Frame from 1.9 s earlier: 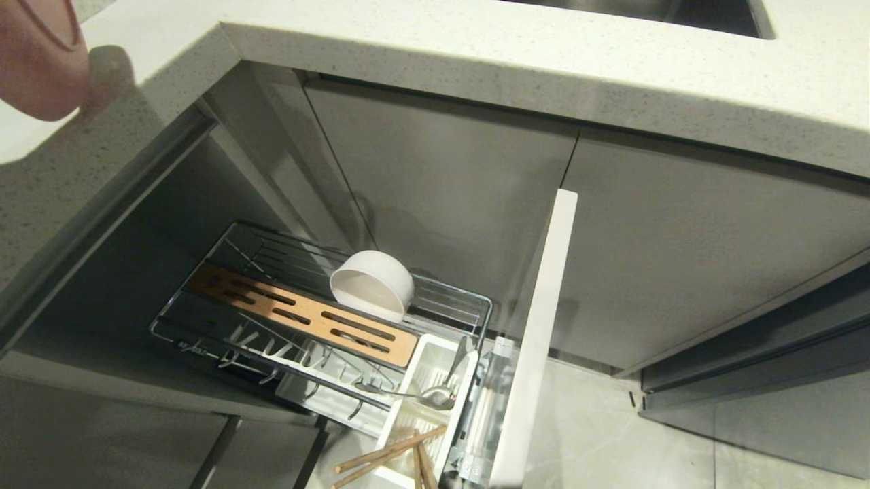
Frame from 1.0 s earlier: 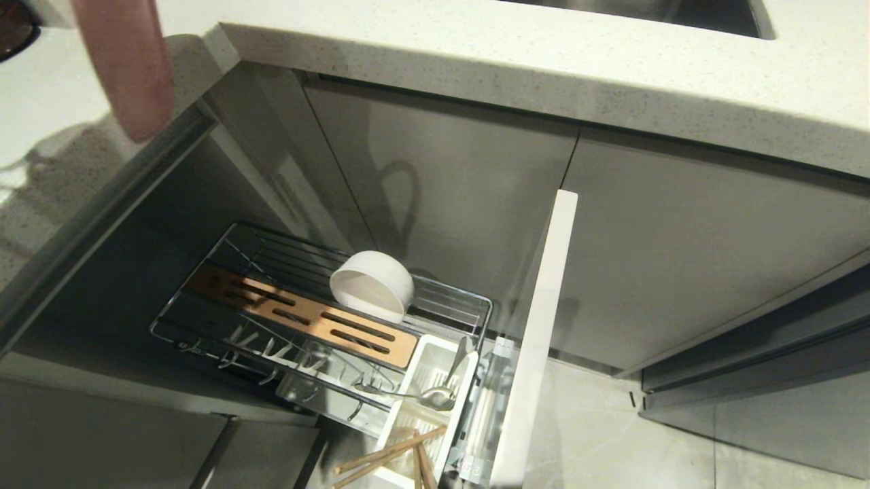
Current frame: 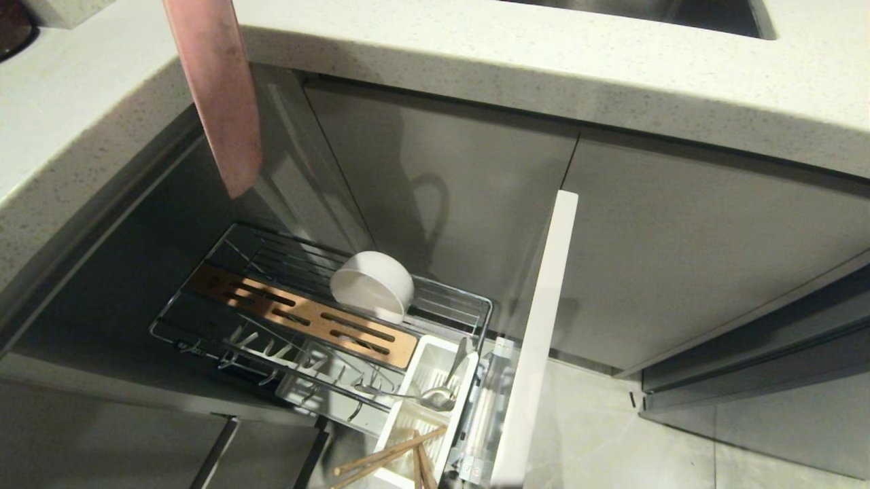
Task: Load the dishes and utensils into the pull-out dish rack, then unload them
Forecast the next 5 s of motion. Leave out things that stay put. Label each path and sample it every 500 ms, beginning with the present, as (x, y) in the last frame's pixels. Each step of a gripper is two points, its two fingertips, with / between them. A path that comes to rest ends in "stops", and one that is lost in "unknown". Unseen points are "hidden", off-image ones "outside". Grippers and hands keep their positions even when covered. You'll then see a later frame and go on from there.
pink plate: (211, 61) (253, 130) (275, 224) (255, 261) (254, 278) (274, 304) (300, 333) (306, 330) (304, 314) (302, 298) (302, 326)
robot's left gripper: outside outside (250, 101)/(251, 98) (220, 150)/(221, 148) (201, 167)/(202, 165) (233, 204)/(233, 202) (266, 247)/(266, 246) (275, 261)/(275, 260) (277, 273)/(277, 272) (259, 218)/(259, 216) (260, 248)/(260, 246)

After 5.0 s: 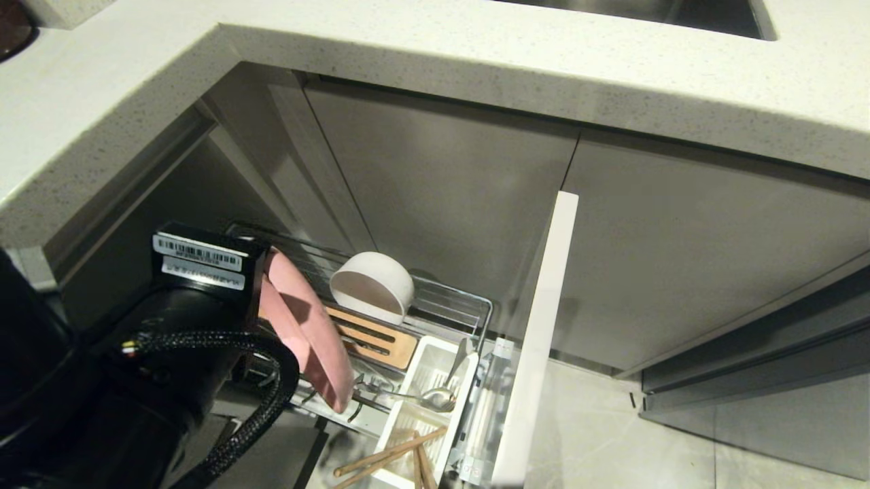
pink plate: (302, 326) (287, 340) (284, 322) (281, 329) (283, 330) (287, 329) (280, 329) (286, 334) (295, 338) (290, 337) (291, 344)
robot's left gripper: (260, 248)/(260, 246) (254, 268)/(254, 267) (238, 251)/(238, 250) (228, 260)/(228, 259) (240, 275)/(240, 274) (241, 268)/(241, 267) (226, 260)/(226, 258) (230, 269)/(230, 268) (239, 276)/(239, 274) (243, 292)/(243, 291) (257, 306)/(257, 305)

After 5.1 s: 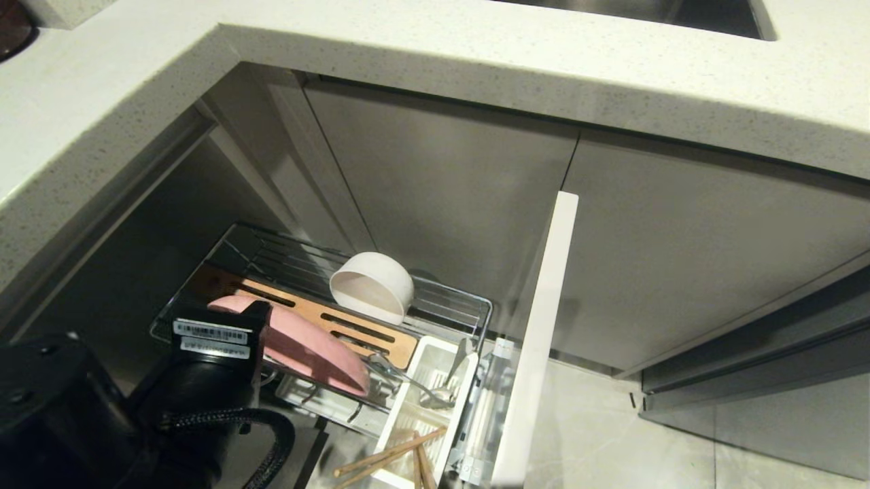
robot's left gripper: (259, 310)/(260, 309) (266, 322)/(268, 315) (255, 339)/(270, 286) (227, 313)/(248, 259) (175, 189)/(176, 188) outside outside stops

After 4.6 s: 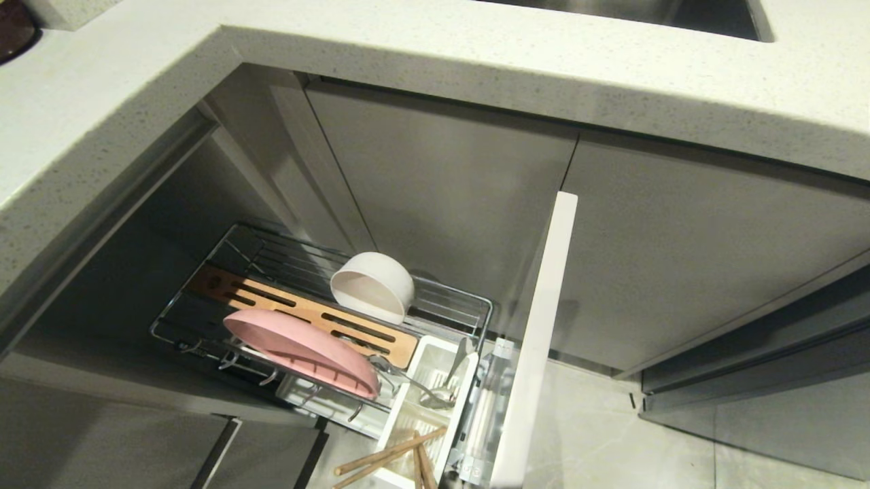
robot's left gripper: outside outside outside outside outside outside outside outside outside (22, 84)/(23, 82) (98, 166)/(99, 164)

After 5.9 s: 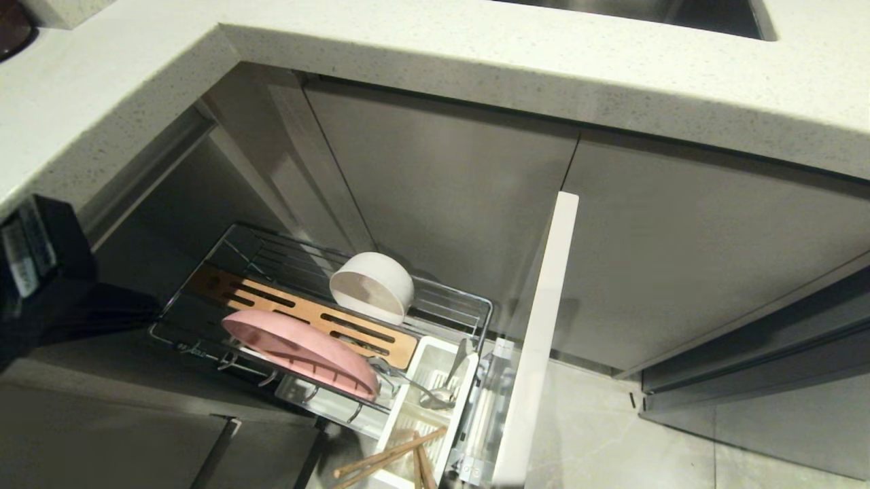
pink plate: (300, 352) (300, 352) (300, 352) (300, 352) (299, 352) (291, 350) (283, 349) (276, 294) (269, 240) (259, 170) (238, 110)
metal spoon: (412, 382) (412, 382) (412, 382) (412, 382) (412, 382) (414, 381) (416, 380) (424, 373) (431, 365) stops
robot's left gripper: (148, 312)/(150, 310) (214, 339)/(215, 338) (229, 355)/(274, 326) (246, 377)/(322, 328) (260, 381)/(343, 329) (286, 367)/(333, 337) (306, 345)/(318, 337) (302, 281)/(307, 277) (286, 198)/(292, 193) (259, 81)/(266, 74) (239, 39)/(247, 32)

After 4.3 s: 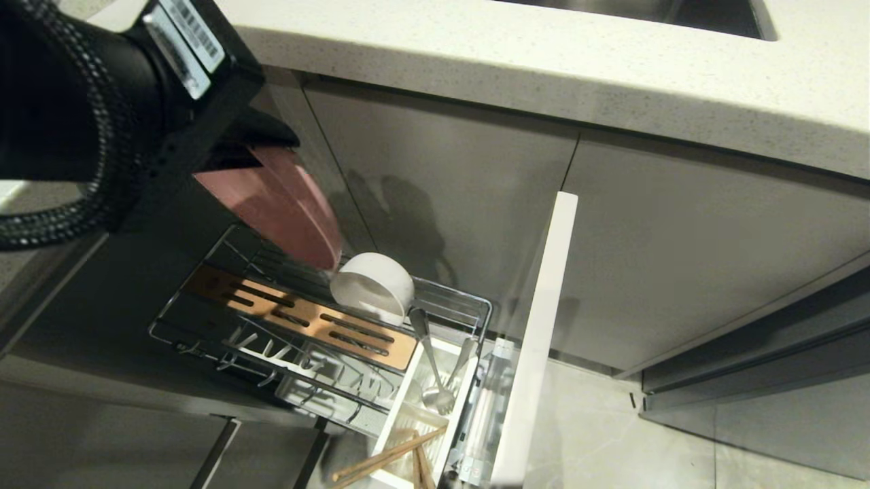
pink plate: (269, 198) (248, 138) (230, 68) hidden hidden hidden (4, 34) hidden hidden hidden hidden
robot's left gripper: (281, 145)/(287, 139) (241, 40)/(249, 32) (234, 5)/outside outside outside outside outside outside outside outside outside

